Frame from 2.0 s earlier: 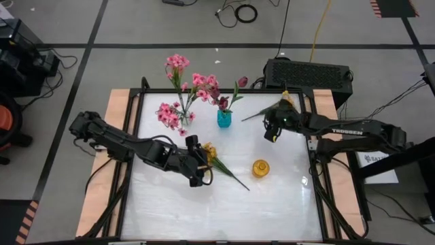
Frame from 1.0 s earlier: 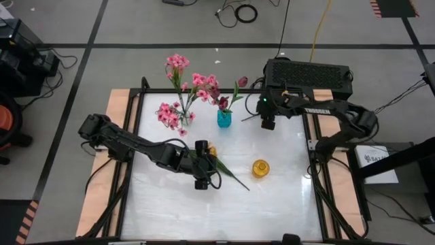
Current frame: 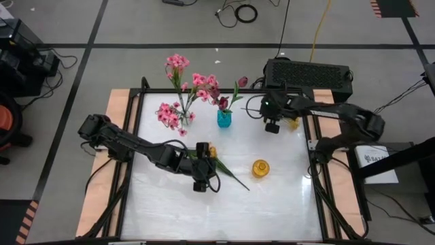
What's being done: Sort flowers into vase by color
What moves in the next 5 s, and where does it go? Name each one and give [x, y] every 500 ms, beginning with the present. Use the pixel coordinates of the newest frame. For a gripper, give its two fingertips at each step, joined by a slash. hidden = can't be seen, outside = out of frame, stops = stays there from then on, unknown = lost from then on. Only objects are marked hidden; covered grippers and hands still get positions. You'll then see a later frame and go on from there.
yellow flower bunch: [277, 116] [282, 119] [276, 123] [264, 128] [251, 133] [251, 132] [251, 131] [250, 130] [248, 128] [255, 130] [275, 139]
robot's left gripper: [216, 160]/[215, 173] [224, 157]/[223, 171] [234, 149]/[236, 164] [231, 147]/[235, 162] [232, 150]/[233, 160] [231, 153]/[232, 159] [229, 152]/[230, 156] [230, 153]/[230, 154] [212, 146]/[212, 146] [198, 146]/[198, 147] [213, 152]/[214, 153]
robot's right gripper: [269, 113]/[269, 113] [270, 112]/[270, 112] [267, 123]/[267, 123] [255, 136]/[255, 136] [247, 140]/[247, 140] [247, 138]/[247, 138] [247, 138]/[247, 138] [247, 139]/[247, 138] [256, 149]/[259, 138] [253, 166]/[253, 153] [259, 151]/[259, 134]

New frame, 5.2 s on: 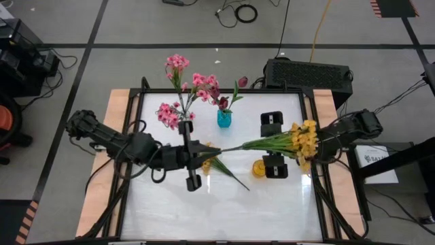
yellow flower bunch: [283, 143] [287, 154] [285, 137] [282, 129] [277, 136] [276, 141] [273, 139] [271, 138] [270, 139] stops
robot's left gripper: [220, 152]/[221, 153] [222, 151]/[222, 152] [212, 134]/[218, 147] [200, 148]/[205, 165] [208, 163]/[210, 178] [209, 165]/[211, 179] [212, 162]/[215, 176] [213, 163]/[217, 177] [214, 166]/[220, 181] [215, 170]/[219, 185] [216, 173]/[219, 187]
robot's right gripper: [264, 155]/[262, 136] [273, 156]/[272, 149] [267, 141]/[267, 140] [266, 131]/[266, 131] [266, 148]/[266, 148] [266, 146]/[266, 146] [264, 145]/[264, 145] [263, 144]/[264, 142] [265, 147]/[267, 141] [270, 150]/[274, 139] [276, 148]/[279, 136]

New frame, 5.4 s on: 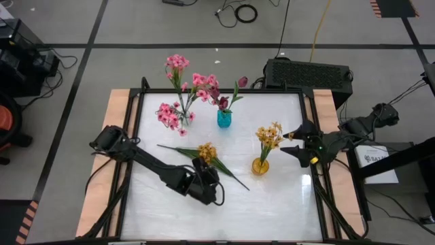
yellow flower bunch: [218, 164] [218, 164] [217, 163] [217, 164] [222, 170] [222, 170] [222, 170] [220, 176] [218, 181] [217, 181] [216, 175]
yellow flower bunch: [194, 154] [194, 154] [194, 154] [194, 154] [200, 159] [200, 159] [200, 159] [199, 163] [198, 166] stops
robot's left gripper: [214, 168]/[218, 182] [221, 163]/[222, 177] [219, 163]/[218, 173] [218, 169]/[218, 171] [224, 175]/[224, 175] [225, 175]/[225, 175] [225, 175]/[225, 175] [225, 175]/[225, 176] [222, 177]/[222, 185] [208, 179]/[208, 194] [176, 178]/[182, 194]
robot's right gripper: [280, 149]/[283, 137] [286, 142]/[287, 129] [274, 148]/[274, 131] [255, 166]/[255, 148] [250, 181]/[249, 162] [247, 194]/[250, 178] [243, 189]/[247, 177] [246, 187]/[246, 186] [246, 187]/[246, 187] [250, 190]/[250, 190] [255, 181]/[255, 181]

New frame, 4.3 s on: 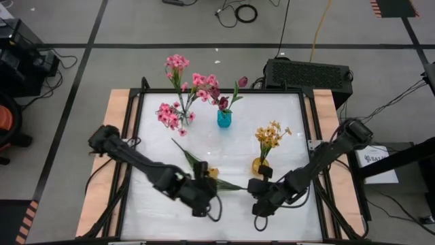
yellow flower bunch: [217, 183] [217, 177] [215, 171] [210, 174] [207, 177] [209, 178] [210, 182] [212, 186] [221, 165] [233, 157] [247, 153]
robot's left gripper: [215, 180]/[215, 194] [187, 178]/[191, 195] [182, 170]/[190, 185] [218, 168]/[225, 184] [228, 164]/[235, 180] [230, 169]/[235, 184] [234, 173]/[238, 186] [235, 179]/[236, 180] [238, 164]/[238, 166] [252, 153]/[253, 154] [258, 155]/[258, 156]
robot's right gripper: [249, 190]/[249, 190] [254, 186]/[254, 186] [252, 174]/[252, 173] [243, 172]/[243, 172] [241, 173]/[241, 173] [241, 174]/[241, 173] [240, 174]/[240, 174] [242, 177]/[242, 174] [261, 179]/[260, 166] [275, 162]/[276, 151] [280, 165]/[279, 156]

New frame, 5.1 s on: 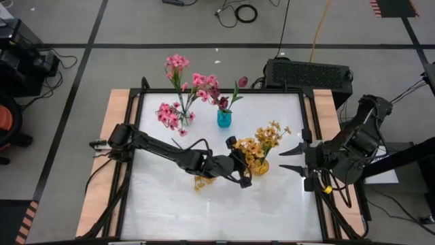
yellow flower bunch: [249, 152] [251, 157] [252, 161] [255, 164] [259, 167] stops
yellow flower bunch: [198, 167] [198, 167] [198, 167] [198, 167] [198, 167] [198, 167] [198, 167] [198, 167] [199, 168] [201, 169] [209, 169]
robot's left gripper: [257, 155]/[258, 156] [255, 161]/[256, 162] [258, 158]/[258, 160] [256, 155]/[259, 164] [247, 153]/[252, 169] [227, 158]/[232, 176] [200, 163]/[201, 181] [191, 156]/[188, 172] [193, 156]/[190, 167] [196, 162]/[194, 167] [199, 171]/[198, 172]

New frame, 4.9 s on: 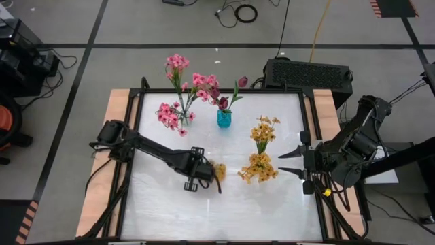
yellow flower bunch: [207, 168] [217, 175] [227, 181] [235, 192] [239, 200] [239, 198] [240, 196] [240, 195] [238, 195] [256, 184] [259, 187]
robot's left gripper: [198, 168]/[198, 169] [200, 188]/[199, 189] [217, 185]/[217, 186] [230, 188]/[230, 190] [236, 193]/[236, 194] [234, 193]/[233, 195] [236, 190]/[236, 191] [236, 191]/[236, 193] [233, 191]/[233, 204] [223, 178]/[227, 197] [233, 177]/[235, 197]
robot's right gripper: [279, 168]/[279, 158] [274, 169]/[274, 159] [253, 180]/[254, 169] [235, 188]/[236, 173] [231, 193]/[230, 179] [237, 200]/[236, 184] [231, 200]/[229, 183] [230, 193]/[230, 190] [230, 190]/[230, 190] [245, 184]/[245, 184] [248, 187]/[248, 187]

